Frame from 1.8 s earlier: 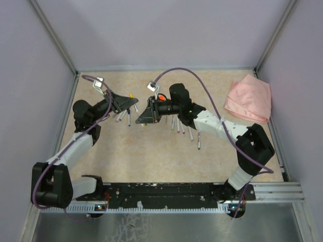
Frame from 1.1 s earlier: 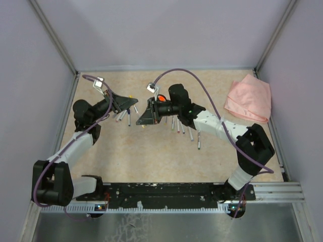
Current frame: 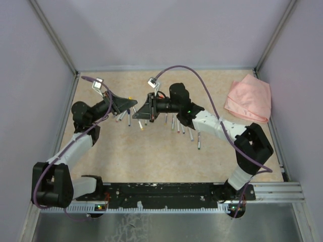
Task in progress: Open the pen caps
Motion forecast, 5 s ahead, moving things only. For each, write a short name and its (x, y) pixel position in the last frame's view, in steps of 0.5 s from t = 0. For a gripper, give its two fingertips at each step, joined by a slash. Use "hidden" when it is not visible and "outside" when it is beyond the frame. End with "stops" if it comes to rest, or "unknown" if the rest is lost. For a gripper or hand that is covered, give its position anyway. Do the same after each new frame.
white pen with yellow tip: (137, 116) (136, 123) (145, 124) (153, 124) (160, 123) (163, 122) (163, 122) (162, 122) (155, 120) (144, 118) (143, 117)
yellow pen cap: (131, 101) (119, 85) hidden hidden (140, 105) (140, 105) (141, 104) (141, 103) (141, 103) (141, 103) hidden
robot's left gripper: (137, 101)/(137, 101) (127, 87)/(127, 87) (121, 81)/(121, 81) (136, 102)/(137, 101) (141, 107)/(142, 107) (140, 104)/(142, 103) (138, 104)/(143, 103) (130, 87)/(135, 86) (107, 104)/(123, 102) (106, 117)/(121, 114) (106, 120)/(121, 117)
robot's right gripper: (133, 117)/(133, 116) (132, 123)/(133, 123) (137, 131)/(137, 131) (153, 123)/(153, 123) (159, 123)/(159, 123) (160, 122)/(161, 122) (160, 122)/(161, 122) (159, 121)/(160, 121) (153, 123)/(153, 123) (140, 118)/(140, 118) (141, 117)/(141, 117)

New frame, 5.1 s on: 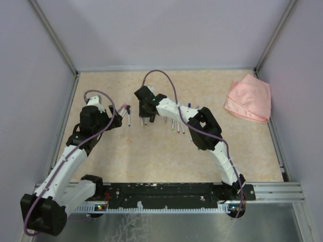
white pen with blue tip: (129, 118) (129, 118) (129, 118) (129, 118) (129, 118) (129, 118) (129, 118) (130, 118) (130, 114) (134, 108) (141, 106)
blue pen cap: (129, 111) (129, 111) (129, 111) (129, 111) (129, 111) (129, 111) hidden hidden hidden (133, 98) (139, 95)
robot's left gripper: (105, 120)/(121, 117) (105, 120)/(120, 117) (105, 120)/(120, 116) (106, 120)/(122, 117) (117, 122)/(130, 118) (125, 118)/(132, 116) (127, 119)/(133, 119) (129, 120)/(131, 120) (131, 120)/(131, 120) (134, 109)/(134, 109) (143, 108)/(143, 108)
robot's right gripper: (141, 117)/(142, 117) (142, 118)/(142, 118) (141, 119)/(144, 119) (141, 116)/(144, 116) (152, 107)/(155, 107) (160, 111)/(166, 110) (161, 112)/(166, 111) (162, 112)/(167, 111) (162, 113)/(166, 112) (162, 106)/(165, 105) (148, 102)/(151, 99)

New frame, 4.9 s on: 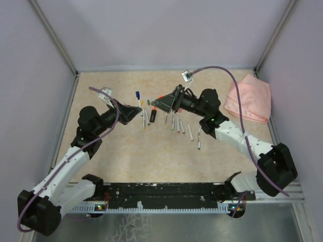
white pen with blue tip: (140, 106) (144, 107) (145, 108) (145, 109) (145, 109) (146, 110) (147, 114) stops
blue pen cap: (138, 95) (142, 95) (143, 97) (143, 97) (143, 97) (143, 98) (143, 103) (143, 107) stops
robot's left gripper: (141, 109)/(141, 109) (145, 109)/(145, 109) (146, 111)/(146, 111) (145, 111)/(145, 111) (145, 111)/(145, 111) (140, 108)/(143, 112) (133, 100)/(138, 104) (141, 102)/(141, 103) (143, 107)/(143, 107) stops
robot's right gripper: (152, 102)/(155, 100) (141, 104)/(145, 102) (137, 106)/(139, 104) (137, 105)/(138, 104) (137, 104)/(138, 104) (140, 105)/(140, 104) (141, 112)/(141, 111) (139, 116)/(140, 116) (138, 114)/(138, 113) (137, 116)/(138, 116) (137, 117)/(138, 116)

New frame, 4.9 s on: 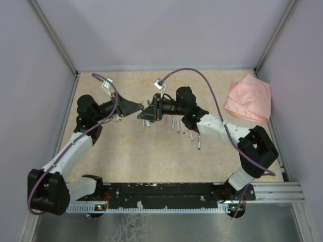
white pen with blue tip: (146, 117) (147, 114) (152, 121) (167, 135) (181, 149) (185, 165) (183, 165) (182, 167) stops
blue pen cap: (141, 106) (143, 103) (136, 89) (132, 88) (144, 111) (158, 135) (166, 141) (171, 145) (177, 146) (179, 147) (179, 147)
robot's left gripper: (143, 106)/(143, 106) (143, 104)/(143, 104) (146, 98)/(146, 98) (124, 72)/(124, 72) (145, 115)/(145, 115) (161, 135)/(161, 134) (167, 141)/(168, 140) (171, 144)/(172, 143) (176, 146)/(178, 145) (175, 148)/(181, 146) (155, 122)/(161, 120)
robot's right gripper: (137, 117)/(138, 116) (138, 118)/(139, 117) (144, 113)/(144, 112) (153, 137)/(154, 137) (179, 157)/(180, 157) (183, 166)/(184, 166) (180, 164)/(182, 163) (180, 164)/(183, 163) (182, 155)/(188, 153) (192, 150)/(199, 149) (186, 148)/(198, 146)

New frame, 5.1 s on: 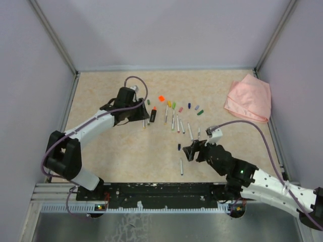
white pen with black tip: hidden (124, 114) (124, 114) (124, 114) (124, 114) (124, 114) (126, 110) (130, 103) (136, 98) (146, 100) (152, 103)
black pen cap: hidden hidden hidden (128, 107) (127, 107) (127, 107) (128, 102) (132, 93) (136, 87) (144, 87) (150, 90)
robot's left gripper: (142, 118)/(150, 117) (122, 108)/(132, 109) (122, 110)/(128, 112) (122, 112)/(127, 112) (124, 112)/(126, 113) (124, 116)/(126, 116) (125, 116)/(125, 116) (125, 105)/(125, 105) (140, 100)/(140, 100) (148, 100)/(148, 100) (153, 103)/(153, 103)
robot's right gripper: (184, 147)/(197, 145) (174, 143)/(186, 141) (168, 137)/(180, 135) (167, 137)/(179, 135) (168, 137)/(179, 135) (167, 137)/(178, 135) (166, 136)/(177, 133) (161, 128)/(170, 124) (155, 120)/(163, 116) (147, 108)/(153, 106) (147, 109)/(147, 109)

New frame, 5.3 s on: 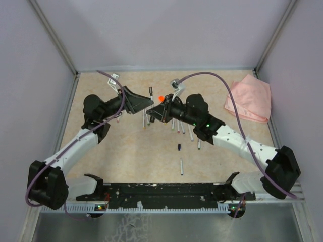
white pen with black tip: (152, 104) (152, 107) (152, 110) (151, 112) (151, 112) (150, 113) (153, 118) (156, 124) (161, 131) (167, 147) (174, 164)
black pen cap: (151, 91) (150, 95) (149, 98) (148, 100) (148, 100) (148, 101) (143, 89) (138, 75) (135, 71) (136, 95) (137, 118)
robot's left gripper: (151, 99)/(152, 101) (147, 90)/(149, 93) (150, 94)/(150, 95) (151, 96)/(151, 96) (151, 96)/(151, 96) (151, 97)/(151, 97) (152, 98)/(151, 98) (150, 84)/(150, 84) (136, 68)/(136, 68) (136, 106)/(137, 106) (139, 117)/(139, 117)
robot's right gripper: (147, 111)/(148, 111) (147, 116)/(148, 115) (147, 118)/(147, 117) (146, 120)/(147, 119) (146, 117)/(149, 114) (147, 114)/(148, 114) (147, 115)/(147, 115) (150, 113)/(150, 113) (161, 135)/(161, 135) (165, 158)/(166, 158) (172, 169)/(172, 169)

